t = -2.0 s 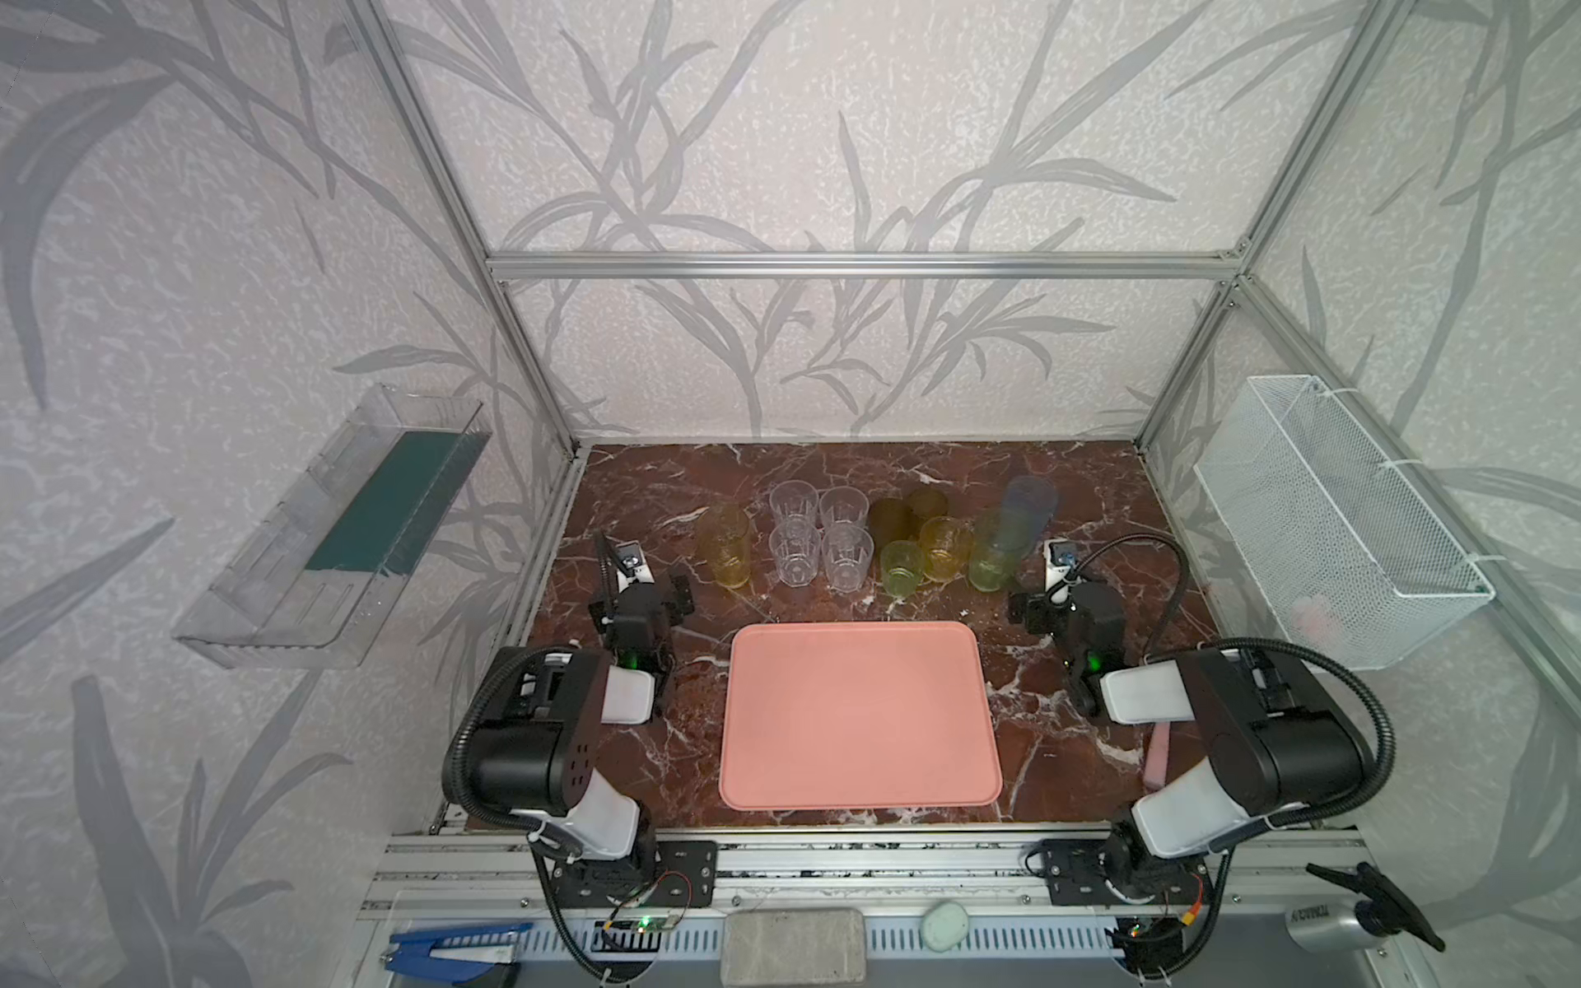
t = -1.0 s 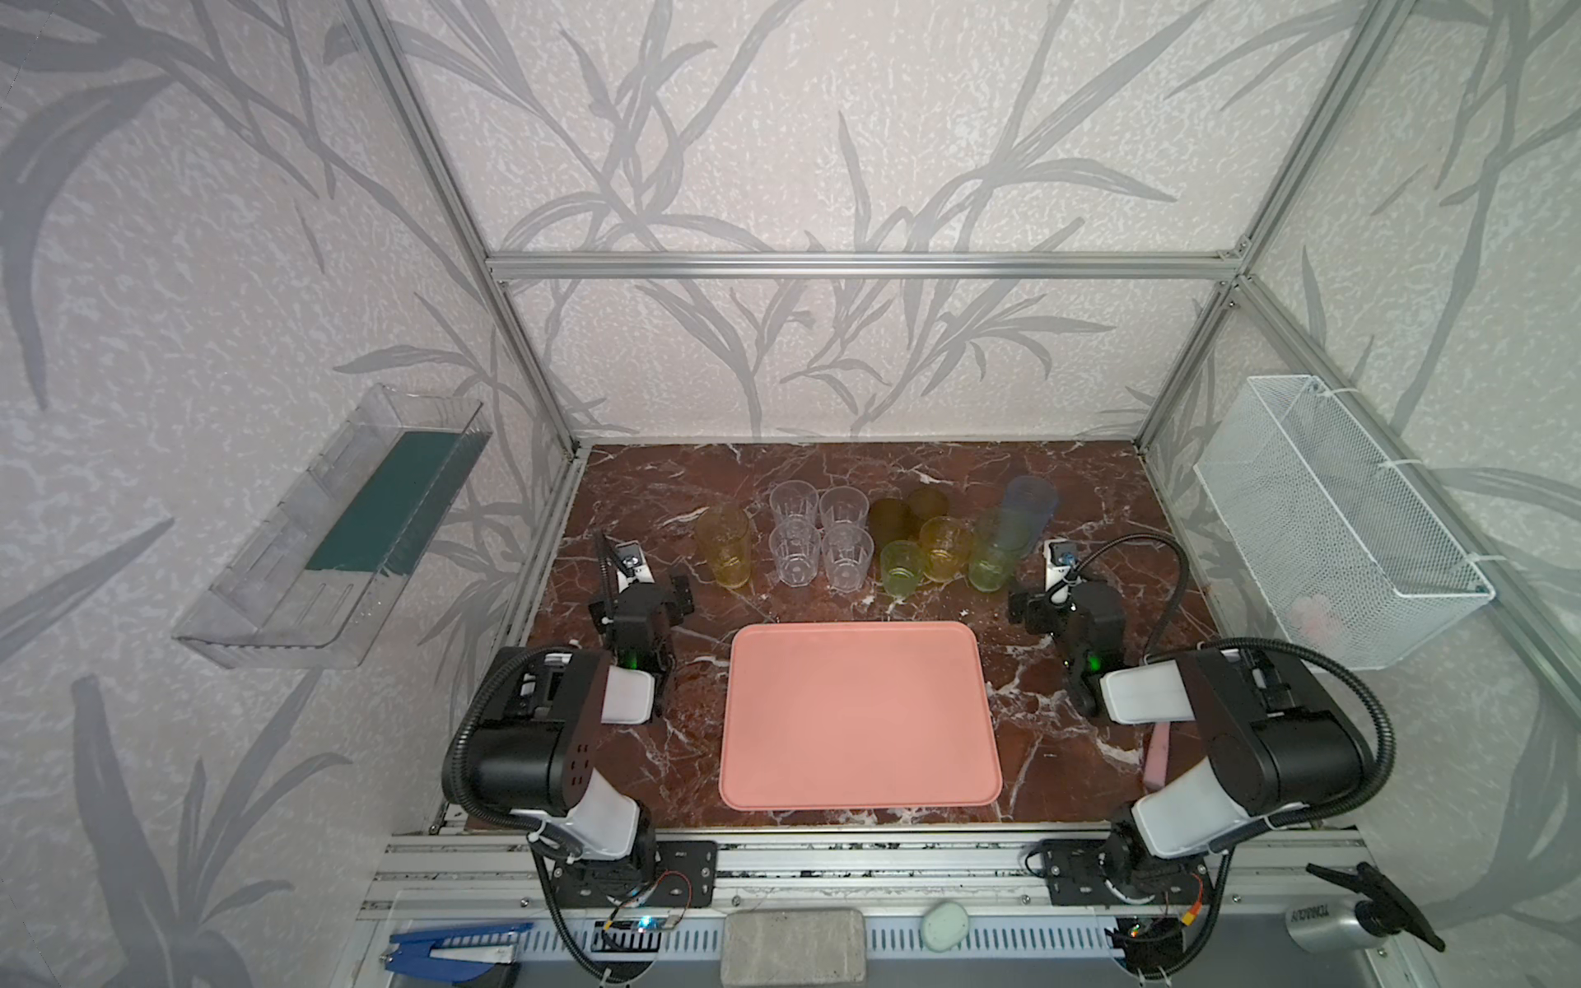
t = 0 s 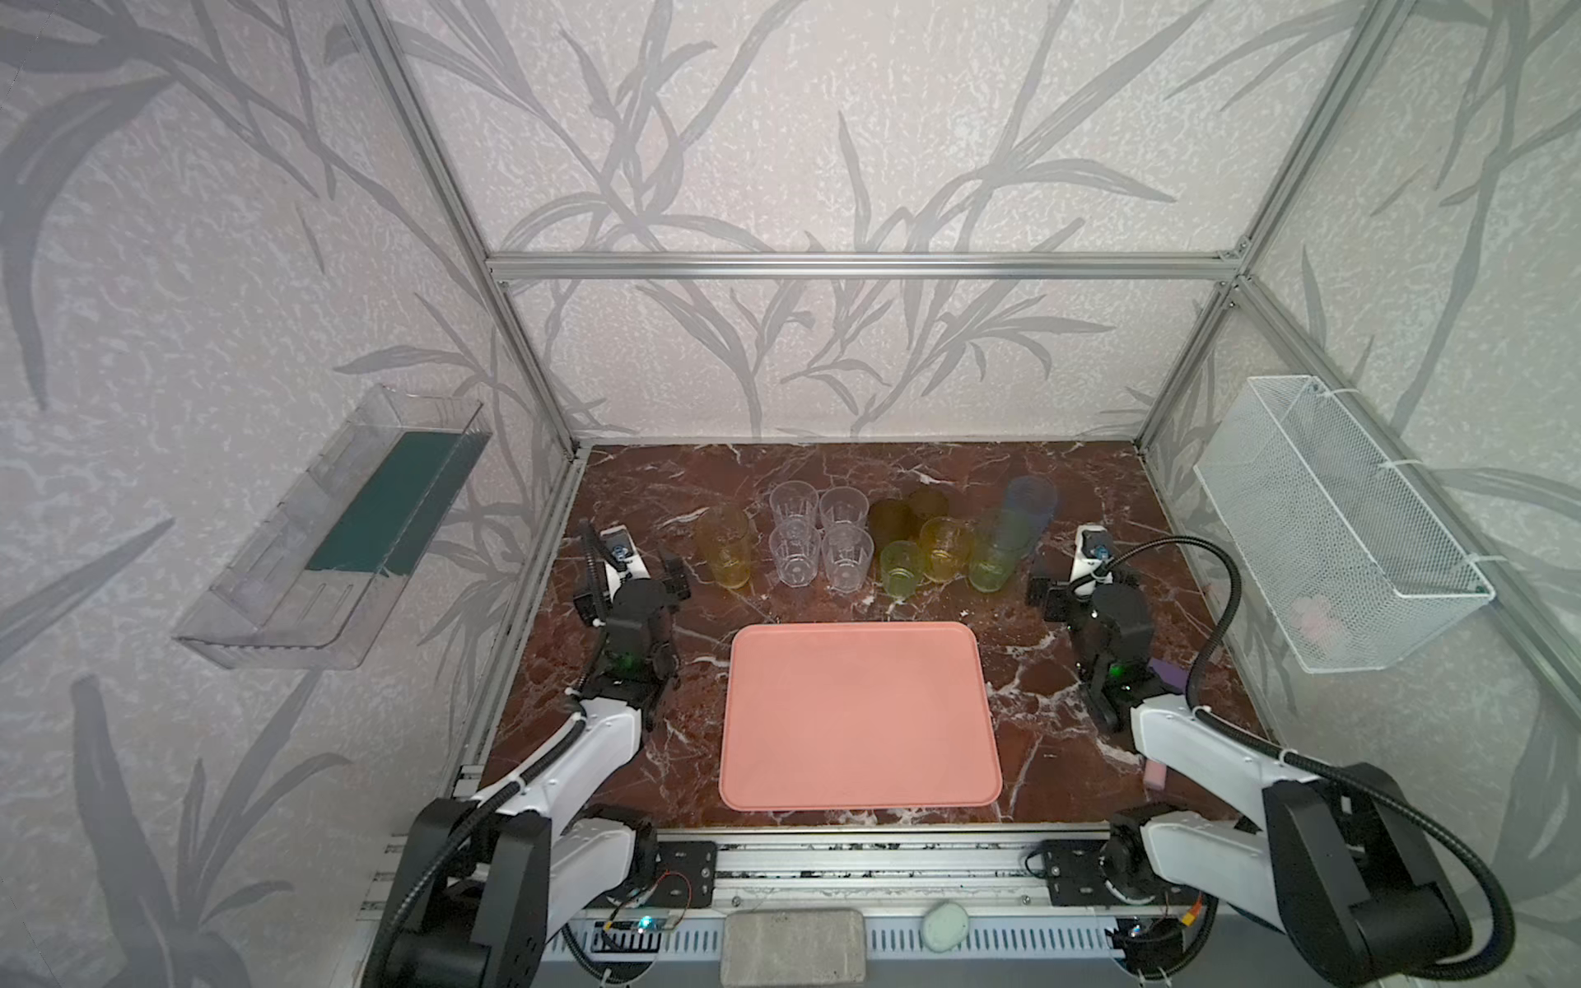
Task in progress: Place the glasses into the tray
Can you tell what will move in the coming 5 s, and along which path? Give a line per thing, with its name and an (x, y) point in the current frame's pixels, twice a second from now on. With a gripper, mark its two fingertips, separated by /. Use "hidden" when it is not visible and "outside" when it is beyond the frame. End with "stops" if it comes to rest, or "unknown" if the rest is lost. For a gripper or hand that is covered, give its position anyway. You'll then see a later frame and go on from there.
robot's left gripper: (589, 570)/(657, 550) (580, 580)/(648, 550) (637, 607)/(705, 589) (659, 615)/(723, 600) (649, 626)/(714, 608) stops
robot's right gripper: (1036, 554)/(1104, 556) (1032, 567)/(1096, 575) (1004, 621)/(1065, 627) (942, 618)/(1006, 602) (907, 603)/(969, 582) (876, 581)/(929, 562) (869, 574)/(891, 566) (881, 580)/(896, 575) stops

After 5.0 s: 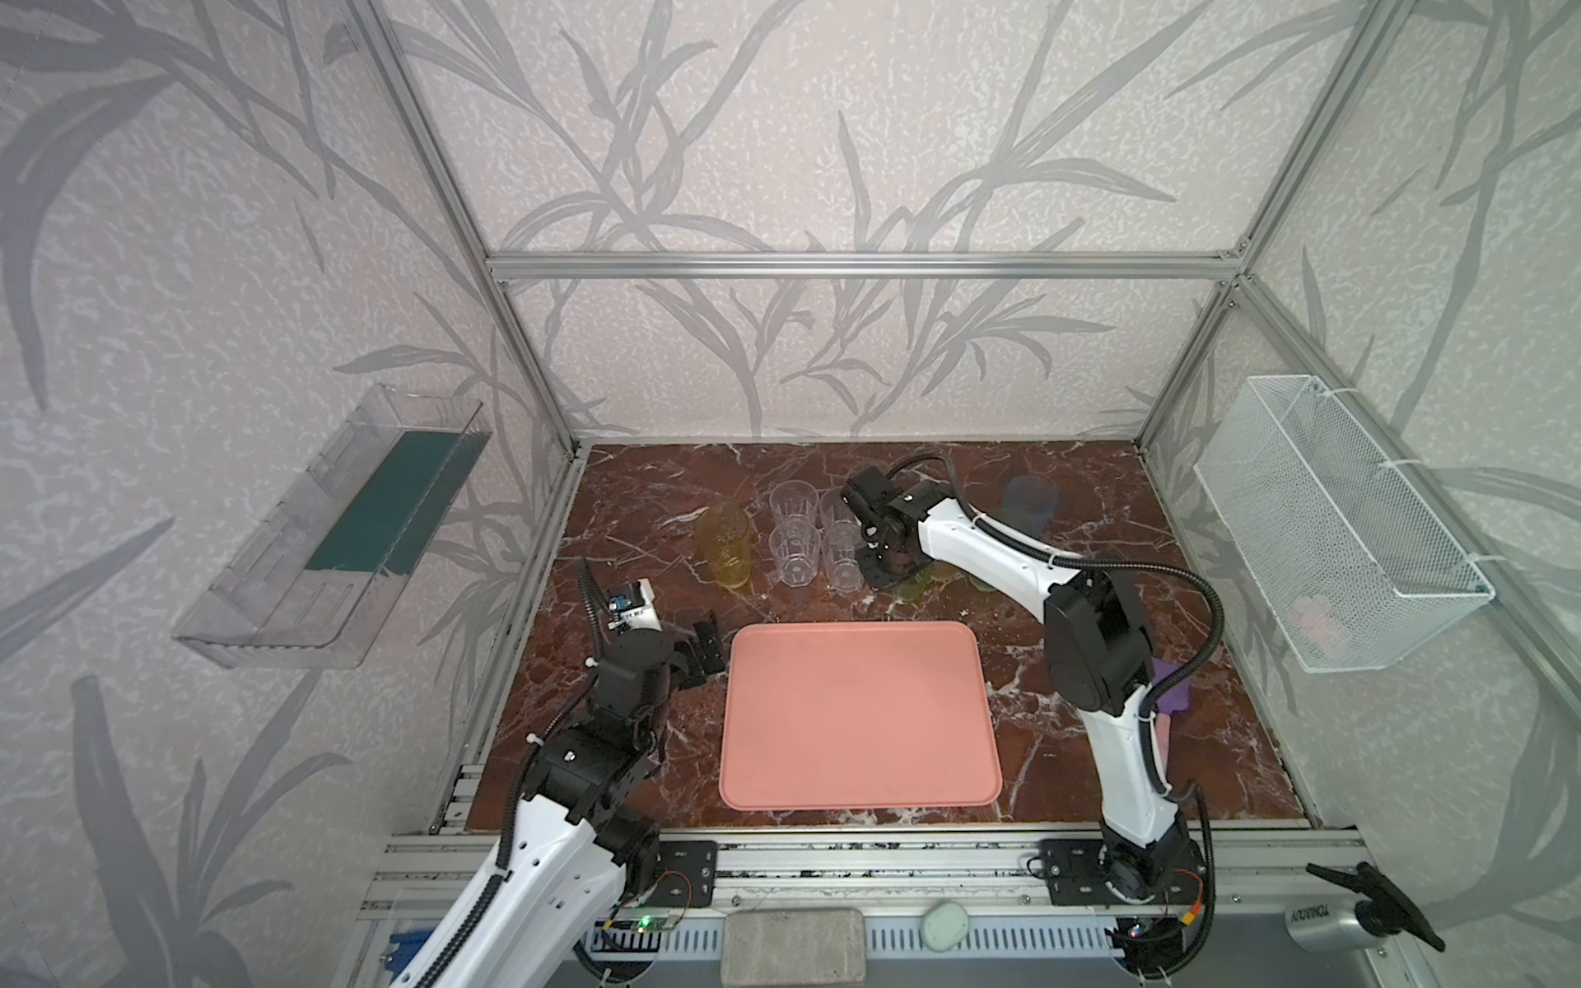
short yellow-green glass: (904, 573) (917, 578) hidden hidden (976, 748) stops
robot's left gripper: (649, 634)/(714, 616) (649, 633)/(714, 616) (650, 637)/(714, 618) (659, 639)/(721, 622) (662, 640)/(724, 623) (662, 643)/(724, 626) (689, 621)/(752, 607) (755, 583)/(821, 585) (800, 560)/(863, 566) (827, 557)/(881, 565) (841, 551)/(890, 562)
robot's right gripper: (886, 575)/(890, 574) (899, 581)/(902, 580) (940, 663)/(944, 661) (960, 741)/(964, 739) (953, 756)/(957, 754) (914, 766)/(975, 740) (921, 742)/(978, 717) (921, 732)/(977, 706) (938, 710)/(994, 692) (952, 718)/(1008, 700) (958, 722)/(1016, 706)

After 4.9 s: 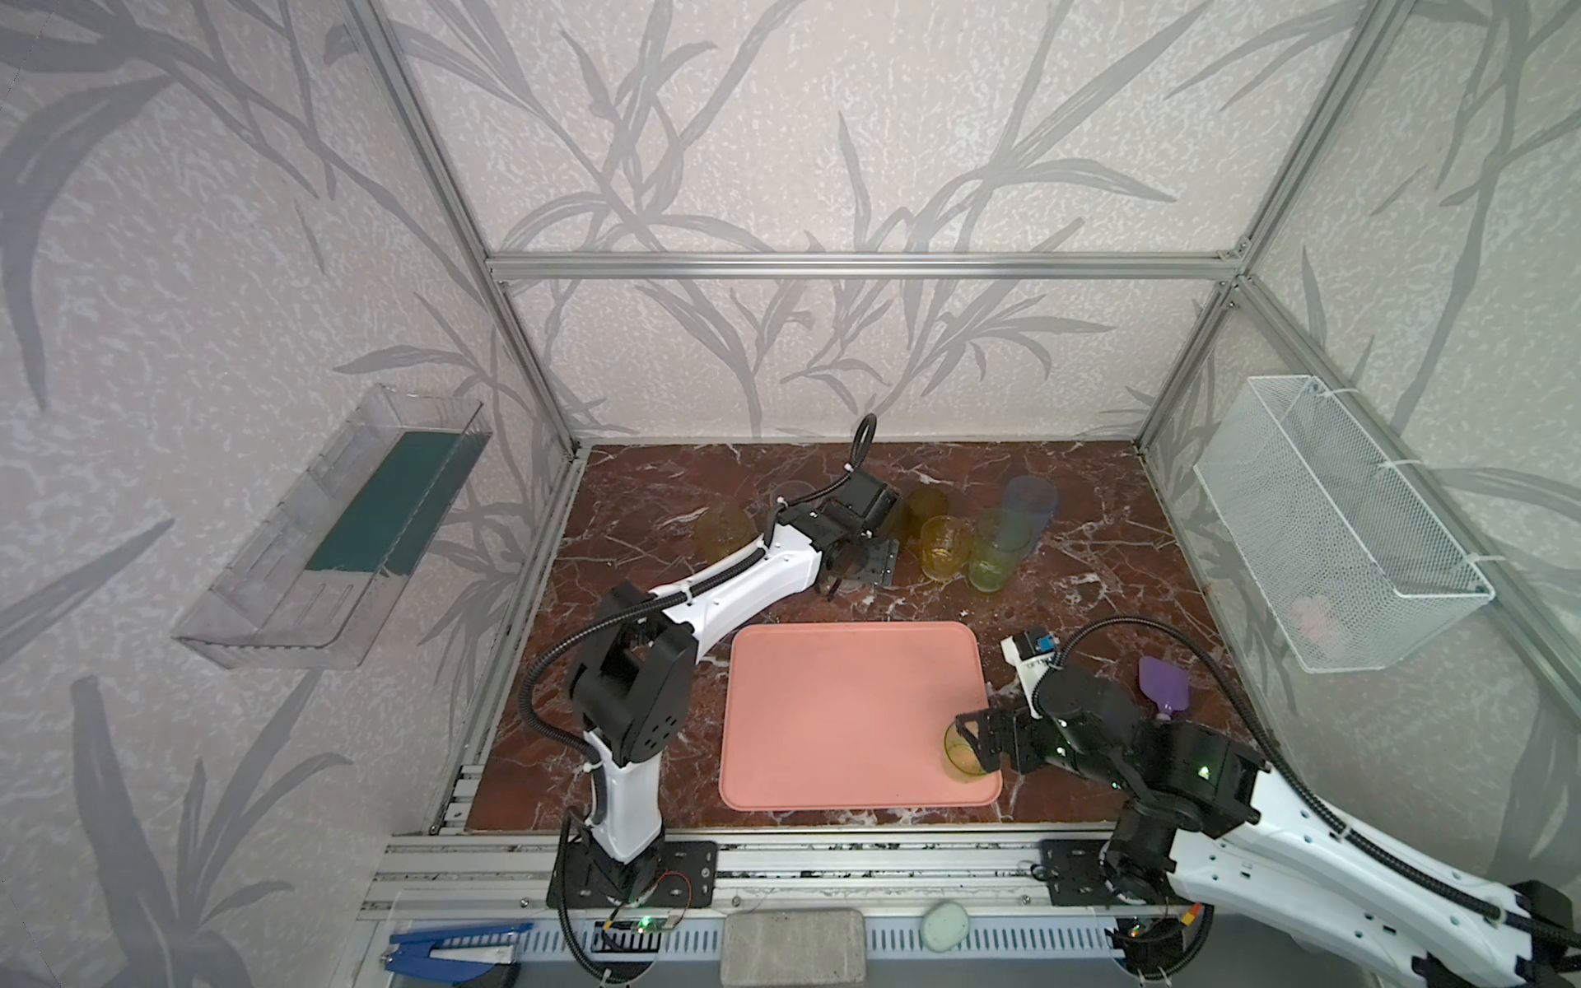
clear faceted glass: (847, 556) (847, 556) (847, 556) (847, 556) (847, 556) (847, 556) (847, 558) (845, 562) (845, 563) (854, 577) (862, 605)
robot's left gripper: (838, 553)/(886, 563) (846, 550)/(890, 562) (855, 548)/(891, 557) (864, 552)/(883, 557) (866, 554)/(875, 557) (866, 554)/(873, 556) (867, 556)/(870, 557) (867, 558)/(869, 559) (870, 556)/(872, 556) (876, 563)/(878, 563) (882, 603)/(884, 604)

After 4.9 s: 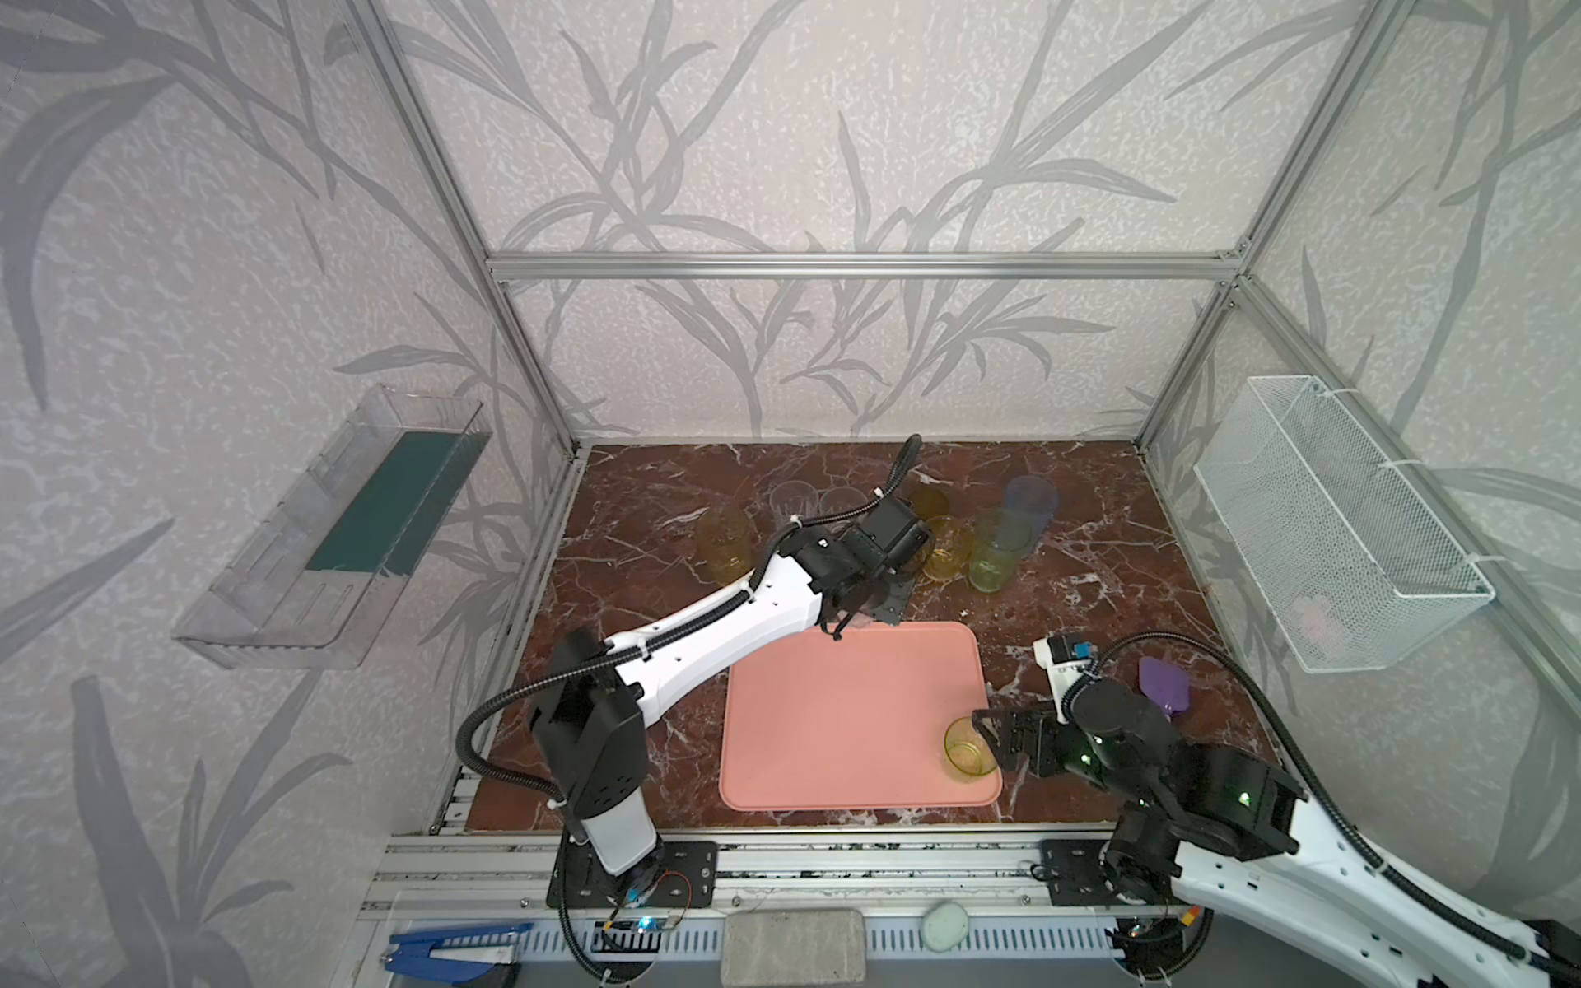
clear faceted glass: (862, 605) hidden hidden hidden hidden hidden hidden hidden hidden hidden (907, 739)
robot's left gripper: (882, 589)/(884, 590) (874, 655)/(876, 656) (895, 684)/(897, 685) (902, 725)/(904, 726) (921, 736)/(922, 738) (929, 748)/(931, 749) (932, 753)/(936, 756) (917, 745)/(946, 766) (890, 721)/(953, 760) (827, 671)/(892, 692) (759, 646)/(822, 648)
robot's right gripper: (974, 716)/(1030, 708) (971, 716)/(1026, 712) (969, 716)/(1023, 714) (971, 720)/(1022, 720) (973, 720)/(1024, 720) (976, 723)/(1027, 723) (976, 723)/(1028, 724) (976, 723)/(1028, 724) (970, 724)/(1024, 725) (936, 694)/(991, 693) (881, 612)/(928, 608)

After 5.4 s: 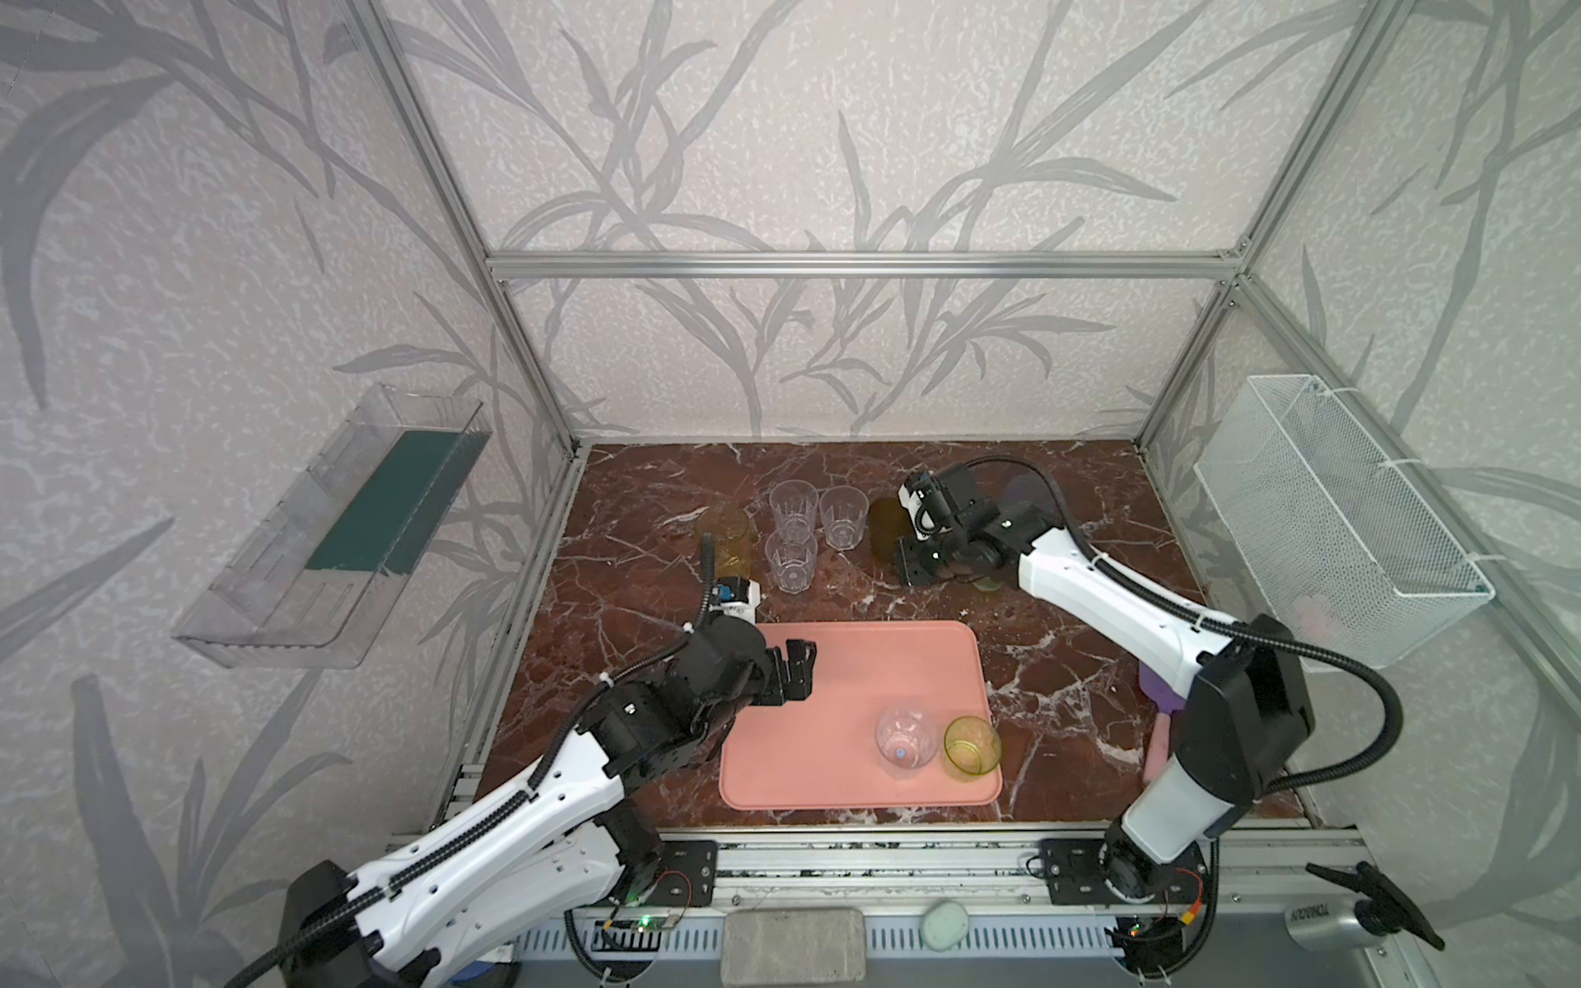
robot's right gripper: (889, 568)/(917, 564) (899, 559)/(921, 554) (912, 556)/(932, 550) (918, 555)/(932, 550) (919, 554)/(929, 550) (921, 554)/(938, 548) (921, 544)/(941, 536) (918, 549)/(937, 541) (921, 550)/(933, 545) (921, 548)/(925, 546) (917, 552)/(920, 551)

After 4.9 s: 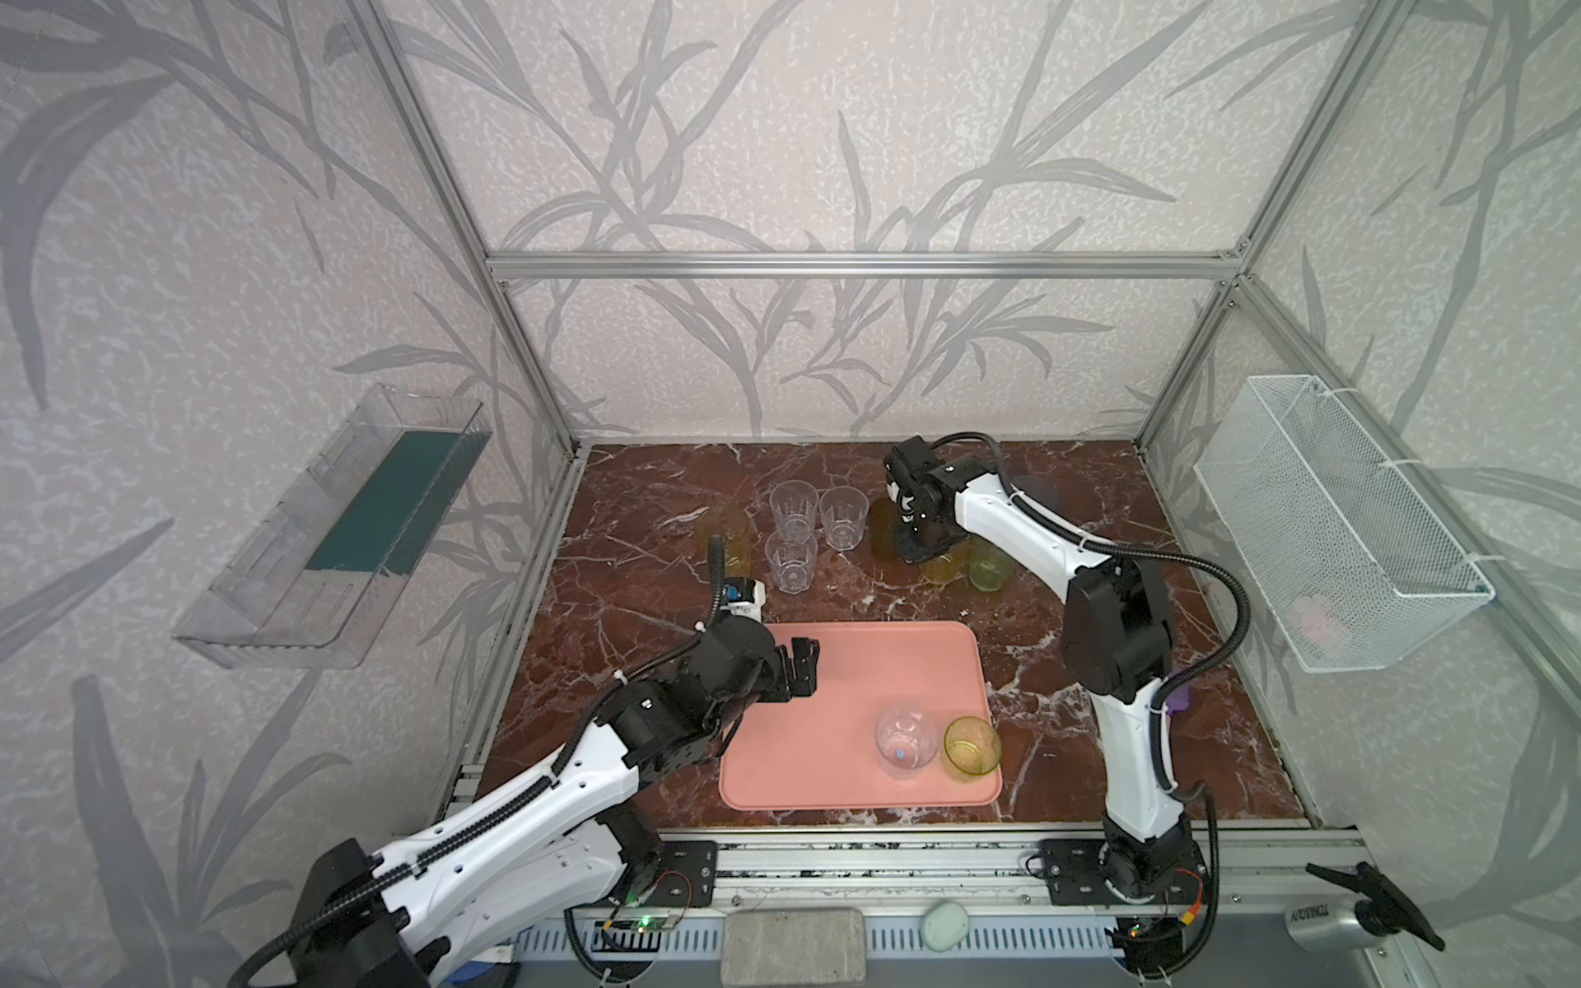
short amber glass: (939, 553) (939, 553) (933, 576) (941, 617) (978, 662) (970, 670) stops
robot's left gripper: (754, 648)/(816, 646) (748, 649)/(811, 647) (750, 653)/(812, 651) (746, 654)/(807, 650) (745, 659)/(806, 653) (746, 658)/(807, 653) (747, 658)/(807, 653) (747, 658)/(807, 652) (747, 661)/(807, 655) (762, 625)/(825, 620) (787, 586)/(850, 584)
robot's right gripper: (918, 552)/(921, 550) (914, 546)/(917, 545) (914, 572)/(917, 571) (927, 617)/(930, 615) (949, 664)/(952, 662) (941, 674)/(945, 673) (940, 682)/(944, 680) (931, 688)/(947, 681) (917, 685)/(963, 669) (916, 678)/(974, 656) (934, 707)/(985, 684)

